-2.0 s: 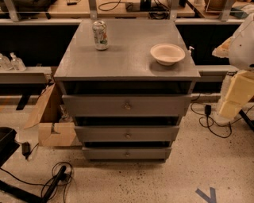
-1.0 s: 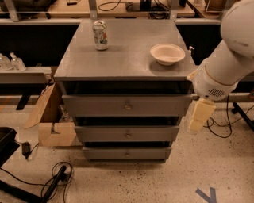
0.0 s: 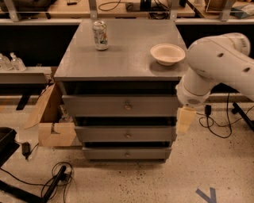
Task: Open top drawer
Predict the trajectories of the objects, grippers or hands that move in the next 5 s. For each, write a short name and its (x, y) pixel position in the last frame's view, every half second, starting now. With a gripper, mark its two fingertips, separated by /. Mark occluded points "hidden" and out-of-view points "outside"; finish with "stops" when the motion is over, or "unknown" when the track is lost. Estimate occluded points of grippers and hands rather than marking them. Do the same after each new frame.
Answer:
grey wooden drawer with knob: (127, 98) (127, 98) (127, 98) (127, 98) (127, 98) (127, 98) (127, 98) (127, 99) (127, 104) stops
robot gripper with yellow fingers: (176, 88)/(180, 134) (170, 88)/(178, 131) (166, 88)/(178, 128) (166, 88)/(177, 127) (165, 87)/(176, 125) (165, 88)/(175, 124) (166, 92)/(173, 124) (168, 102)/(171, 118) (169, 111)/(171, 115) (170, 111)/(171, 114) (170, 113)/(172, 117)

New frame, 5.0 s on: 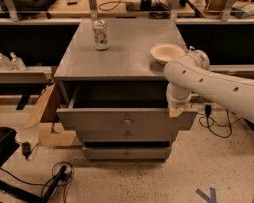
grey wooden drawer with knob: (127, 106) (127, 108) (127, 108) (127, 108) (127, 108) (127, 108) (127, 108) (127, 108) (127, 109) (127, 112) (127, 117)
robot gripper with yellow fingers: (170, 113)/(172, 117) (174, 118)/(176, 120) (181, 125)/(183, 128) (181, 124)/(183, 127) (177, 116)/(179, 119) (171, 104)/(172, 107) (166, 103)/(167, 106) (163, 106)/(164, 109) (161, 110)/(163, 113) (160, 115)/(162, 118) (161, 121)/(163, 124)

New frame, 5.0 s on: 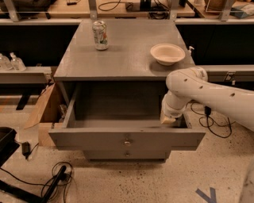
grey wooden drawer with knob: (127, 117) (127, 123) (127, 128) (127, 133) (127, 138) (127, 138) (127, 138) (127, 142) stops
robot gripper with yellow fingers: (161, 121)/(163, 124) (166, 133)/(167, 136) (166, 141)/(168, 144) (166, 151)/(168, 154) (166, 159)/(168, 163) (166, 160)/(168, 163) (166, 160)/(168, 163) (165, 142)/(171, 170) (165, 136)/(171, 172) (164, 146)/(171, 170) (166, 158)/(169, 164)

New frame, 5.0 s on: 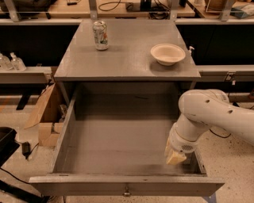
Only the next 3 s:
robot gripper with yellow fingers: (166, 158)/(169, 164) (172, 131)/(175, 136) (179, 104)/(182, 108) (197, 76)/(200, 80) (222, 59)/(225, 64) (240, 52)/(243, 58) (239, 49)/(242, 60)

